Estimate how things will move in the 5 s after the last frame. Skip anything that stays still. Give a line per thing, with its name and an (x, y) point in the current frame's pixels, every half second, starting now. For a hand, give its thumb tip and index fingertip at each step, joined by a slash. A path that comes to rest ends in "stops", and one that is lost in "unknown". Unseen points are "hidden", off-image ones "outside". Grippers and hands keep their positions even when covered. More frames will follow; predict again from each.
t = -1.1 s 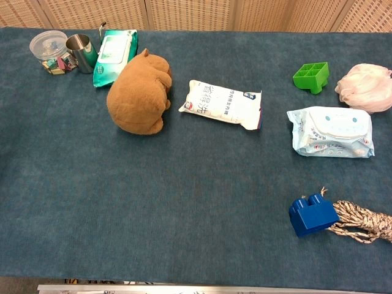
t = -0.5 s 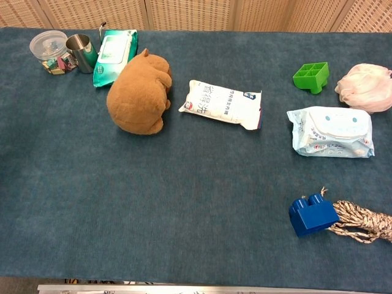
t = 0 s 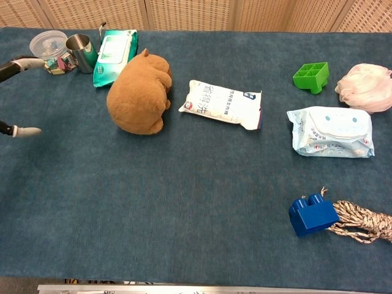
left robot hand: (40, 131)/(44, 62) (82, 92)/(90, 57) (107, 72)/(118, 50) (128, 83)/(136, 57) (146, 78)/(151, 52) (141, 69)/(148, 36) (131, 79)/(134, 50) (138, 79)/(141, 55) (143, 65)/(146, 36) (137, 80)/(139, 51) (140, 74)/(141, 46)

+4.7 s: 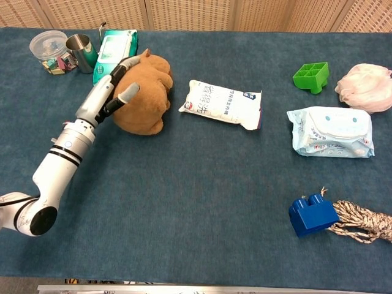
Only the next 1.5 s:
left robot hand: (138, 86)/(140, 59) (141, 67)/(142, 37) (132, 68)/(128, 22) (69, 83)/(56, 13)

